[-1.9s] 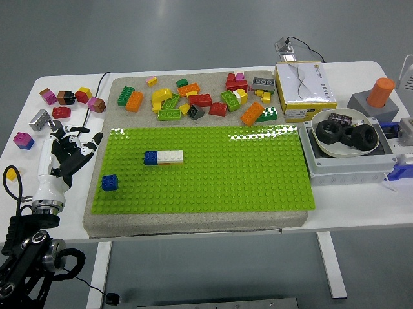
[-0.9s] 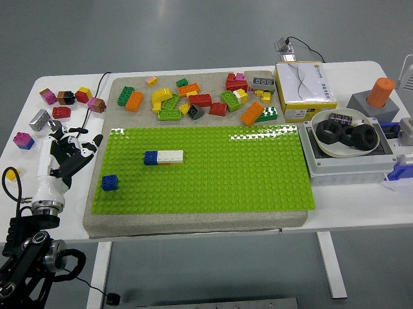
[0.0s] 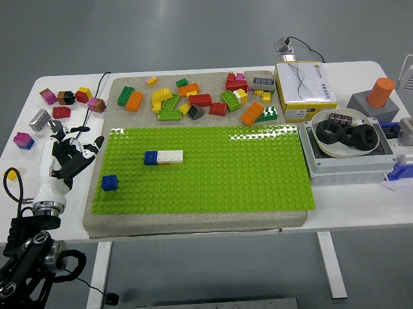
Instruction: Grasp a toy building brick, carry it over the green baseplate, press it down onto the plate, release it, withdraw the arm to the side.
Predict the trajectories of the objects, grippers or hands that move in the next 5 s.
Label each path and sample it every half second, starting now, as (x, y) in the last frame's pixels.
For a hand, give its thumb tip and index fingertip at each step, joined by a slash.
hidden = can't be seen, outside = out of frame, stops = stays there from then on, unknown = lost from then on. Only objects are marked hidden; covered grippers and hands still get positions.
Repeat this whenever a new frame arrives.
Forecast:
yellow square brick: (85, 93) (85, 93) (85, 93) (85, 93) (85, 93) (85, 93) (85, 93) (85, 93) (85, 93) (86, 80) (131, 31)
red square brick: (81, 97) (81, 97) (81, 97) (81, 97) (81, 97) (81, 97) (81, 97) (81, 97) (81, 97) (80, 82) (124, 33)
white and black robot hand: (103, 137)/(89, 129) (105, 138)/(98, 132) (94, 133)/(84, 129) (94, 134)/(81, 120) (95, 137)/(84, 124) (104, 166)/(90, 139) (106, 187)/(94, 157) (112, 191)/(102, 164) (114, 190)/(108, 171) (114, 189)/(112, 173) (115, 188)/(113, 172)
human hand on the left: outside outside outside (13, 73)/(9, 79) (36, 65)/(30, 70) (66, 52)/(60, 54) (94, 37)/(89, 41) (137, 63)/(136, 73) (129, 73)/(125, 80) (100, 71)/(85, 74) (129, 38)/(124, 43)
human hand on the right: outside outside outside outside (150, 1)/(154, 3) (184, 23)/(187, 27) (212, 49)/(215, 53) (213, 38)/(215, 41) (214, 38)/(216, 41) (210, 40)/(212, 44) (179, 23)/(178, 28)

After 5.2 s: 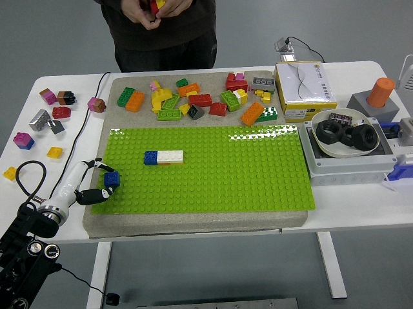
blue square brick: (112, 180) (123, 173) (139, 163) (138, 159) (136, 157) (137, 158) (138, 160) (139, 160) (138, 158) (137, 156) (134, 158)
yellow square brick: (161, 3) hidden hidden (188, 8) (170, 11) (129, 45) hidden (103, 187) stops
red square brick: (154, 7) hidden hidden (92, 88) stops
white and black robot hand: (116, 187)/(114, 171) (127, 181)/(123, 165) (142, 170)/(139, 154) (140, 166)/(138, 151) (138, 164)/(136, 149) (140, 165)/(137, 151) (142, 167)/(140, 152) (142, 167)/(141, 153) (139, 165)/(140, 151) (136, 162)/(141, 151) (137, 163)/(143, 152)
human hand on the left: (154, 17)/(158, 23) (151, 5)/(150, 14) (139, 2)/(137, 8) (106, 70)/(93, 77) (132, 41)/(129, 37) (126, 42)/(126, 46) (93, 124)/(84, 138) (84, 168)/(68, 180) outside outside (72, 33)/(68, 42)
human hand on the right: (160, 13)/(158, 17) (155, 4)/(163, 10) outside (184, 3)/(186, 17) (168, 11)/(173, 21) (175, 24)/(185, 37) (191, 15)/(200, 24) outside outside (178, 39)/(183, 42) outside

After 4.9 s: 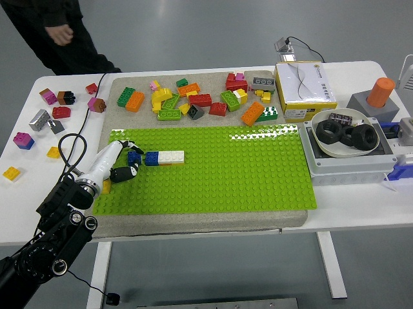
white and black robot hand: (137, 164)/(143, 153) (138, 160)/(144, 149) (127, 158)/(133, 152) (123, 160)/(128, 154) (124, 161)/(129, 155) (124, 161)/(129, 155) (123, 154)/(127, 149) (129, 160)/(135, 154) (131, 165)/(137, 156) stops

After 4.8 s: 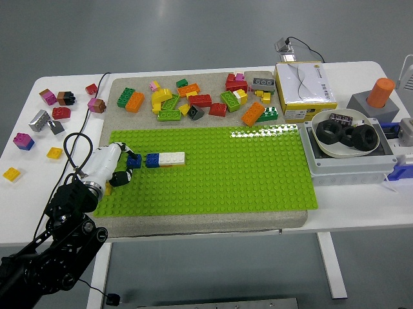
white and black robot hand: (130, 167)/(136, 158) (130, 159)/(135, 151) (125, 152)/(125, 141) (121, 158)/(121, 147) (115, 158)/(114, 147) (104, 153)/(104, 141) (97, 153)/(98, 142) (99, 151)/(102, 143) (99, 151)/(101, 143) (97, 152)/(100, 143) (91, 149)/(93, 140)

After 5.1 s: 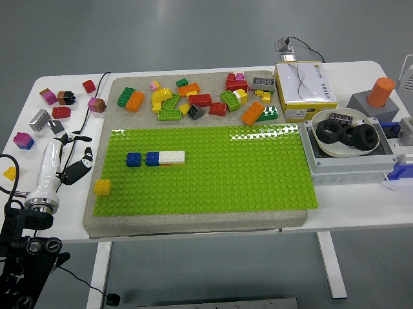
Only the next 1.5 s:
white and black robot hand: (89, 148)/(91, 140) (93, 149)/(97, 142) (97, 127)/(100, 119) (93, 84)/(97, 75)

